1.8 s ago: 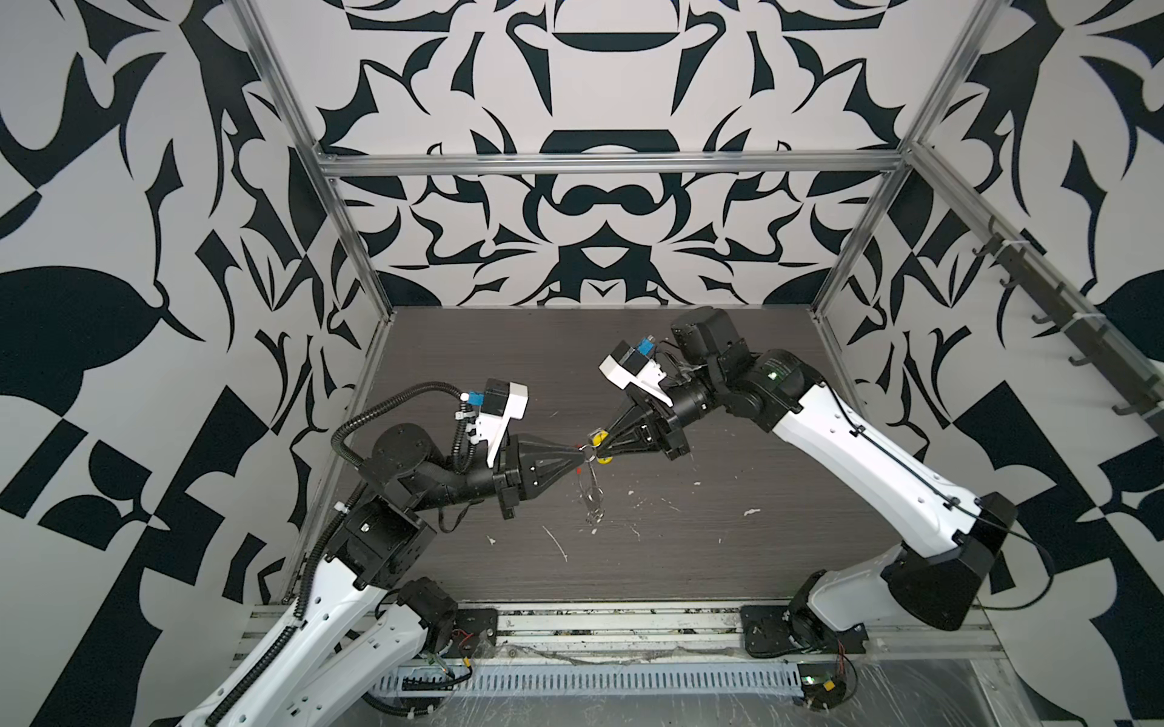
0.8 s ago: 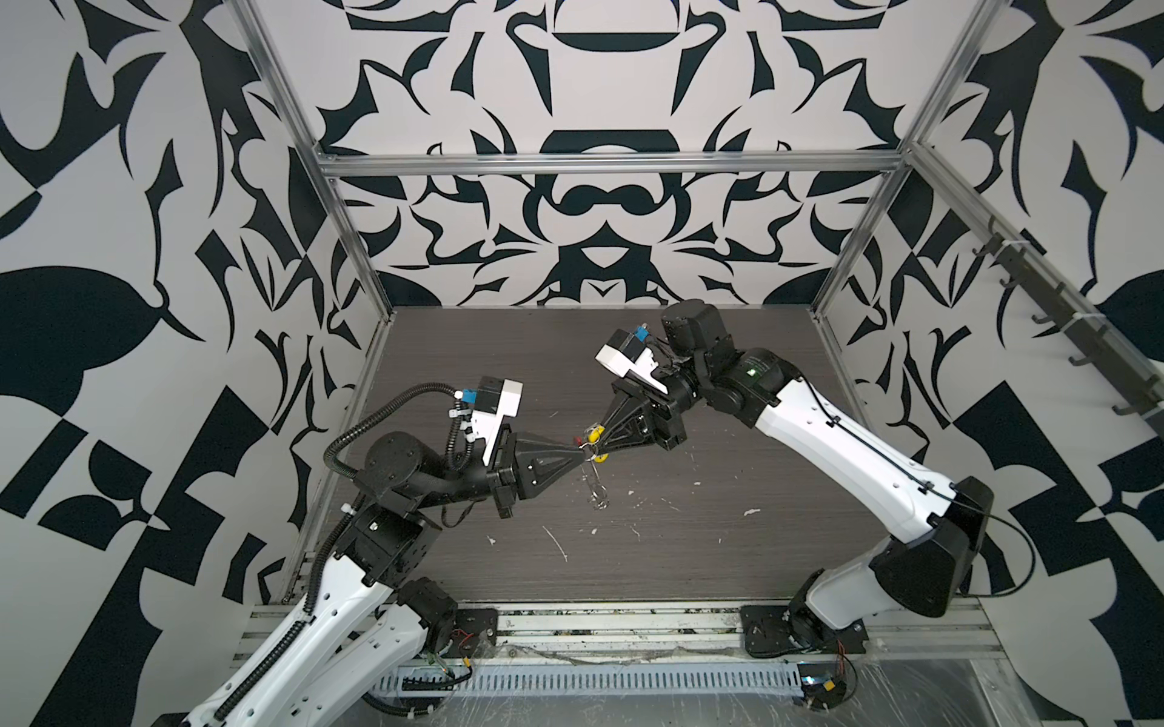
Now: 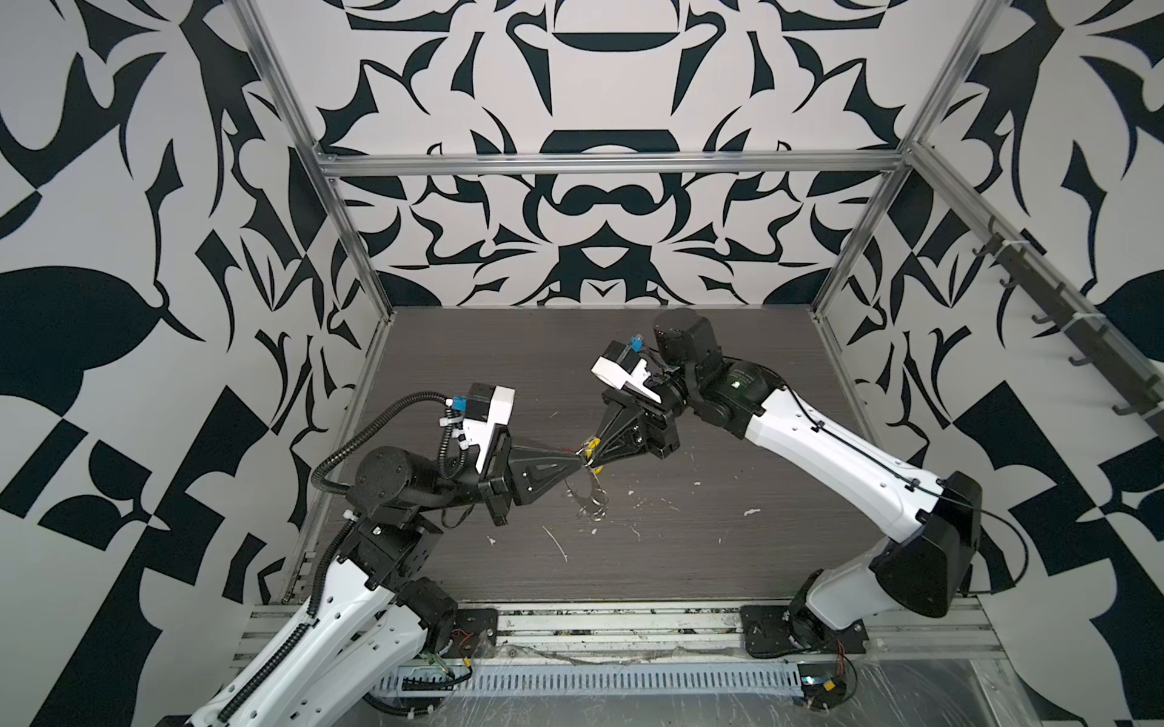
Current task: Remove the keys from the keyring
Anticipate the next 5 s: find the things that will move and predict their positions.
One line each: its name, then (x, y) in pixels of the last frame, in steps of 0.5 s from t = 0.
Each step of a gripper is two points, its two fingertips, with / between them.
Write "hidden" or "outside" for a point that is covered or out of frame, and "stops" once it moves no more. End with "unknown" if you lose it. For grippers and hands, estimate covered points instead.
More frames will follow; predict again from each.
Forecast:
yellow-headed key: (593, 453) (588, 457) (584, 462) (580, 466) (579, 466) (581, 463) (587, 466) (596, 470) (602, 476) (599, 475) (582, 451)
robot's left gripper: (580, 462)/(580, 462) (572, 459)/(572, 459) (569, 458)/(569, 458) (567, 457)/(567, 457) (567, 452)/(567, 452) (566, 447)/(566, 447) (560, 435)/(567, 455) (567, 437)/(575, 454) (578, 450)/(584, 460) (581, 452)/(581, 452) (569, 440)/(569, 440)
robot's right gripper: (590, 459)/(589, 458) (583, 475)/(582, 474) (588, 459)/(585, 443) (599, 441)/(596, 414) (583, 458)/(579, 433) (576, 453)/(573, 440) (574, 448)/(573, 447) (582, 456)/(582, 456) (586, 460)/(586, 460) (585, 457)/(585, 456) (586, 462)/(587, 435)

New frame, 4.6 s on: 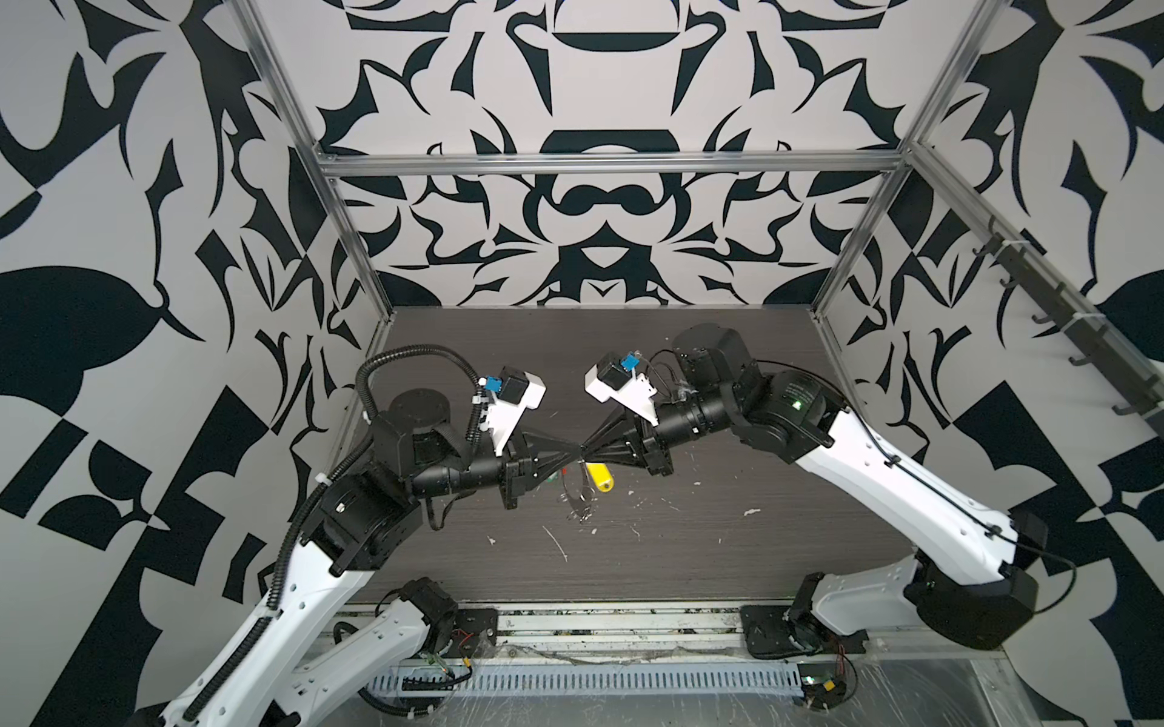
metal keyring with red sleeve: (577, 482) (569, 469) (570, 465) (571, 460) (573, 462) (573, 466) (571, 467) (573, 469) (589, 482) (597, 476) (598, 473)
yellow-headed key: (598, 474) (578, 445) (573, 449) (568, 452) (566, 449) (575, 454) (571, 454) (580, 458) (598, 463) stops
robot's left gripper: (578, 449)/(578, 449) (569, 438)/(569, 438) (569, 437)/(569, 437) (563, 431)/(563, 431) (569, 431)/(569, 431) (567, 436)/(567, 436) (566, 434)/(566, 434) (561, 429)/(569, 449) (582, 440)/(588, 452) (592, 450)/(593, 453) (591, 446)/(591, 446)
robot's right gripper: (584, 456)/(584, 448) (585, 463)/(586, 436) (579, 449)/(581, 432) (573, 448)/(573, 447) (571, 457)/(571, 448) (586, 442)/(586, 418) (572, 433)/(572, 427) (579, 434)/(579, 434) (595, 441)/(595, 441) (598, 451)/(598, 450) (597, 448)/(595, 441)

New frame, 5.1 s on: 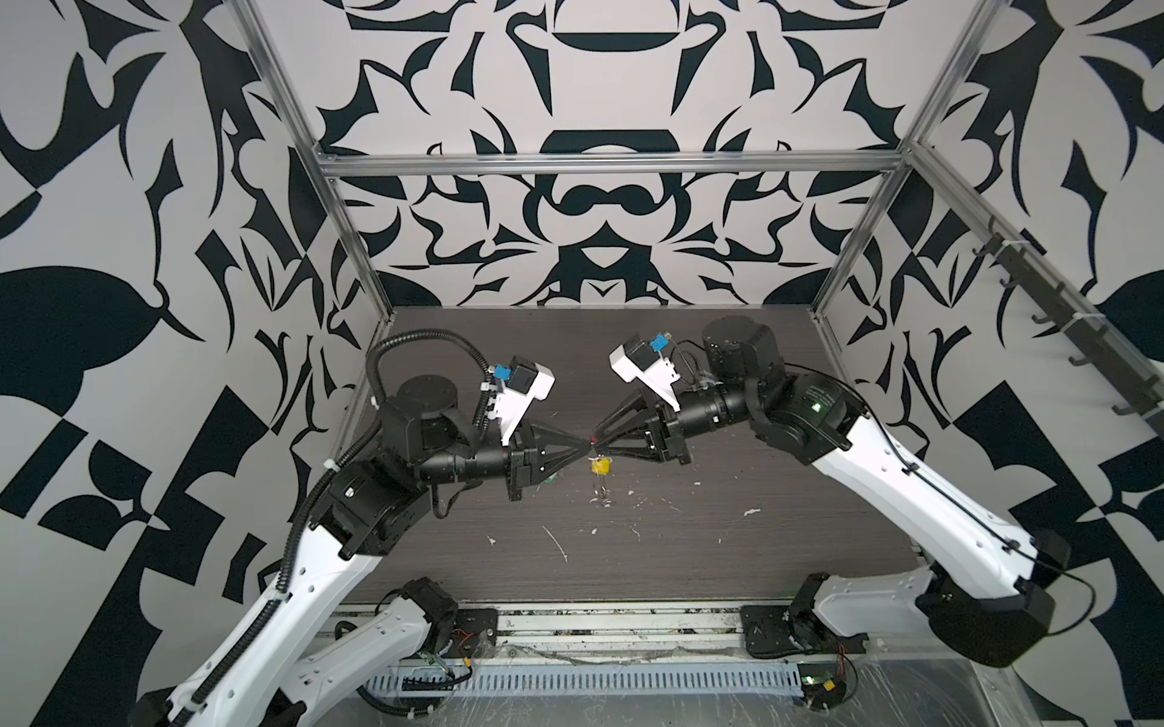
metal keyring with red sleeve: (598, 473) (583, 466) (568, 458) (567, 453) (567, 439) (570, 447) (570, 451) (569, 452) (568, 448) (561, 447) (571, 458)
yellow-headed key: (600, 463) (590, 449) (579, 435) (578, 431) (575, 429) (574, 434) (574, 436) (576, 436) (570, 432) (566, 431) (578, 446)
robot's left gripper: (587, 446)/(587, 446) (565, 429)/(565, 429) (562, 420)/(562, 420) (563, 420)/(563, 420) (559, 413)/(559, 413) (562, 413)/(562, 413) (562, 419)/(562, 419) (562, 416)/(562, 416) (559, 413)/(559, 413) (558, 412)/(558, 412) (556, 416)/(567, 430)
robot's right gripper: (597, 447)/(596, 433) (598, 455)/(597, 426) (582, 452)/(585, 420) (578, 436)/(580, 418) (576, 432)/(576, 430) (569, 445)/(569, 434) (588, 416)/(590, 390) (576, 411)/(576, 393) (576, 415)/(574, 401) (571, 414)/(571, 414) (585, 429)/(585, 429)

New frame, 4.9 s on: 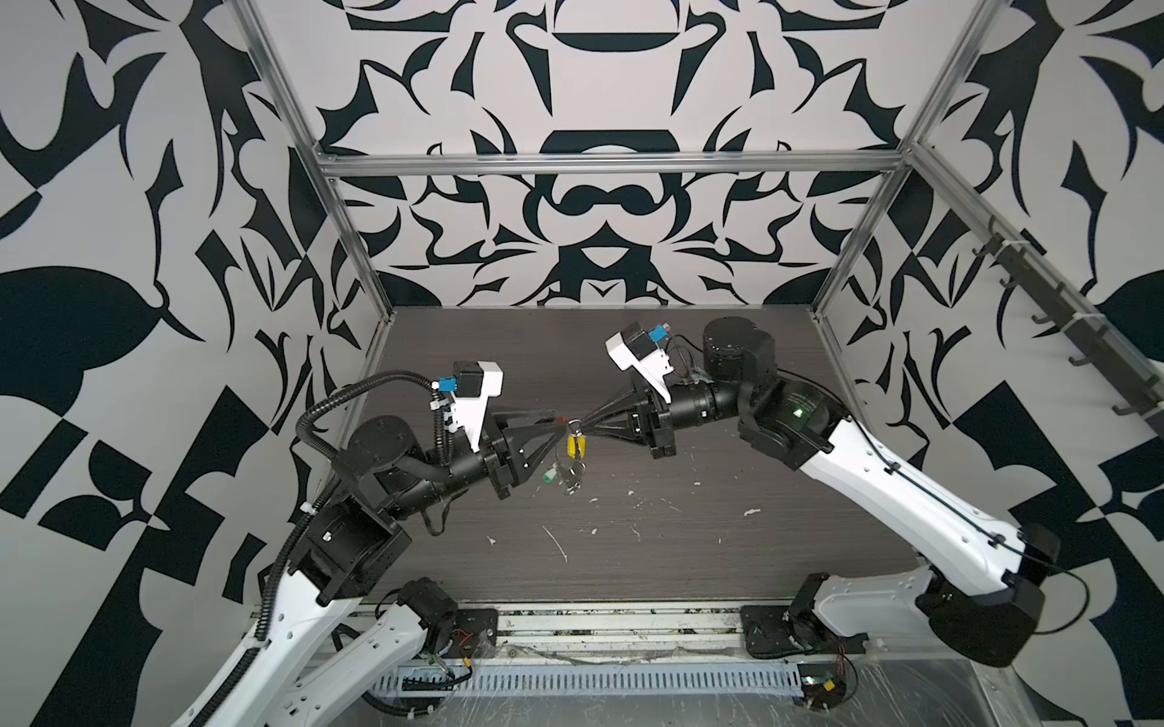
metal keyring with red sleeve: (569, 456) (580, 473) (580, 470) (587, 467) (592, 450) (584, 446) (570, 445) (567, 447) (560, 441) (564, 440) (561, 456)
yellow-headed key: (577, 443) (586, 463) (587, 463) (577, 451) (583, 439) (581, 438) (576, 434) (577, 431) (564, 437) (555, 442) (557, 459)
robot's left gripper: (556, 414)/(565, 426) (581, 434)/(588, 443) (588, 444)/(588, 445) (568, 434)/(568, 434) (569, 415)/(569, 415) (567, 418)/(567, 418) (567, 414)/(567, 414) (568, 411)/(568, 411) (569, 407)/(569, 407) (565, 402)/(565, 402) (559, 403)/(559, 403)
robot's right gripper: (583, 427)/(582, 427) (590, 447)/(590, 447) (594, 447)/(594, 447) (599, 445)/(601, 427) (593, 431)/(599, 406) (588, 437)/(592, 406) (583, 445)/(584, 414) (576, 441)/(576, 423) (567, 432)/(567, 430) (551, 427)/(551, 425) (546, 452)/(546, 450)

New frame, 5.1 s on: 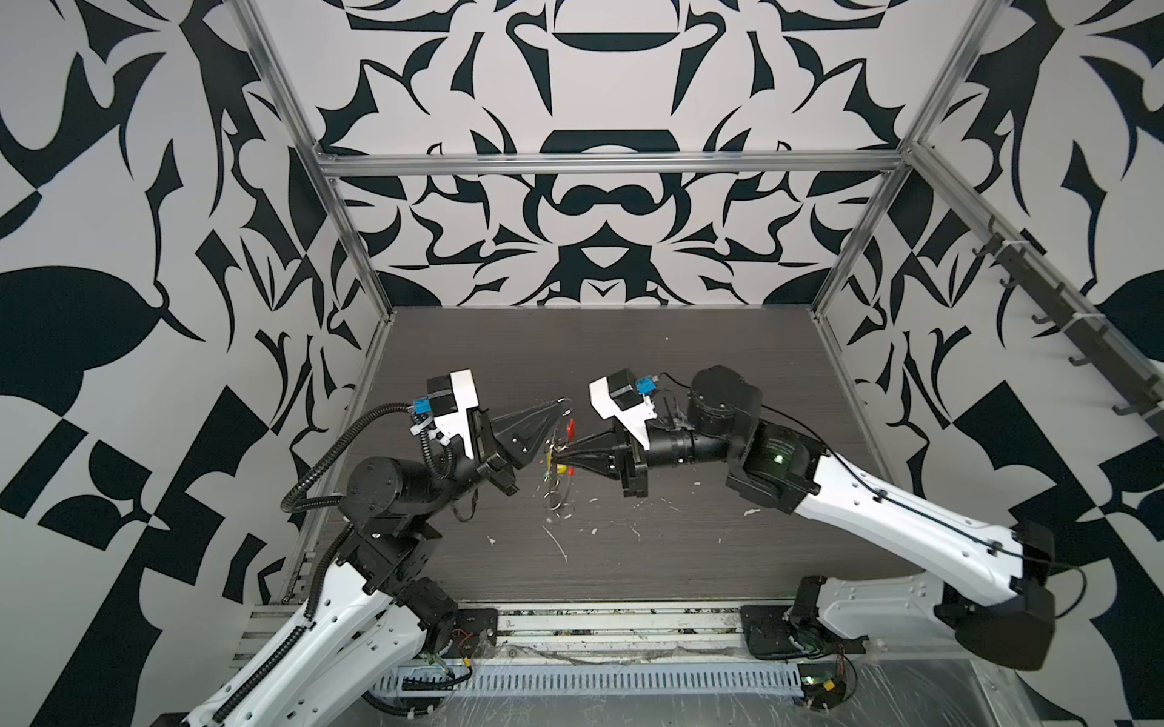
metal keyring with red sleeve: (560, 460) (565, 450) (567, 445) (566, 448) (570, 456) (585, 479) (594, 477) (596, 467) stops
yellow-headed key: (558, 463) (596, 453) (624, 457) (637, 481) (646, 489) stops
robot's left gripper: (556, 402)/(556, 402) (551, 404)/(551, 404) (548, 411)/(548, 411) (555, 419)/(555, 419) (564, 431)/(564, 431) (584, 455)/(584, 455) (598, 445)/(598, 445) (601, 424)/(601, 424) (590, 409)/(620, 402) (508, 353)/(550, 345) (395, 390)/(440, 369)
robot's right gripper: (558, 454)/(558, 452) (590, 440)/(590, 438) (629, 484)/(629, 483) (643, 482)/(654, 481) (652, 440)/(690, 436) (663, 442)/(704, 438) (667, 441)/(708, 438) (672, 443)/(713, 439) (675, 443)/(716, 439) (688, 420)/(732, 421) (704, 409)/(750, 415)

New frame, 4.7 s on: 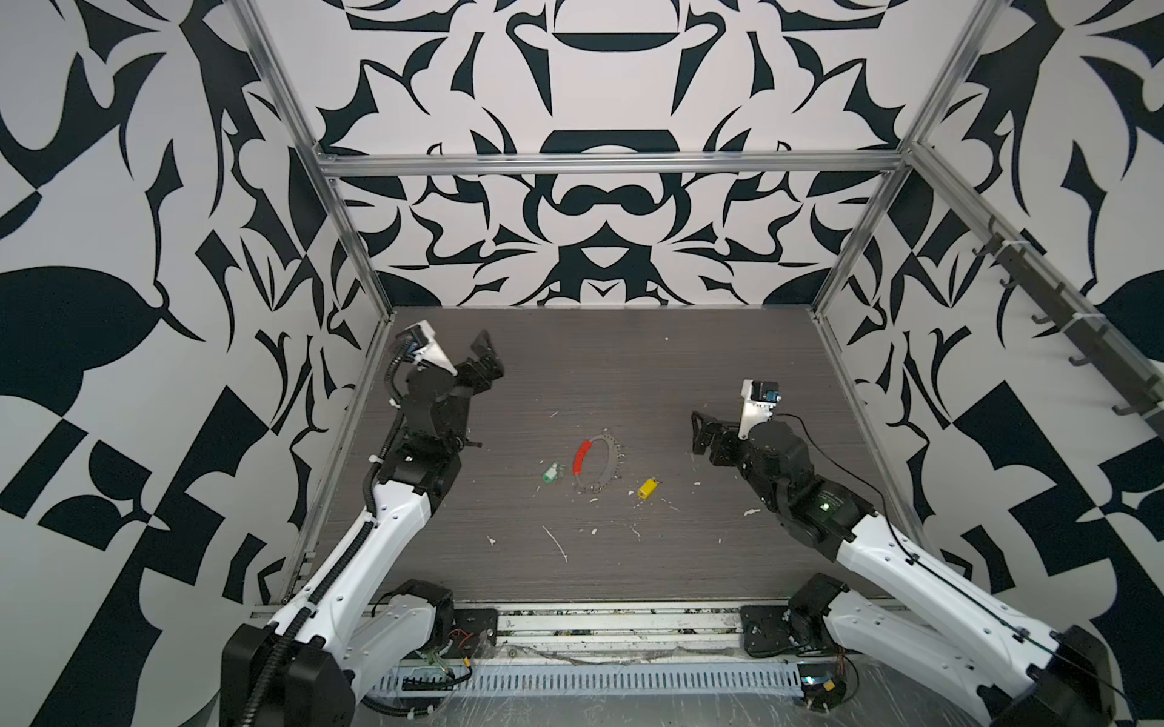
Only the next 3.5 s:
robot's left gripper: (436, 353)/(481, 333) (393, 426)/(437, 407) (401, 433)/(445, 417) (406, 423)/(449, 409) stops
robot's right gripper: (695, 414)/(741, 417) (706, 411)/(752, 416) (707, 410)/(753, 414) (711, 406)/(760, 409) (755, 390)/(807, 398) (743, 425)/(788, 430) (737, 420)/(781, 422) (737, 420)/(780, 422)

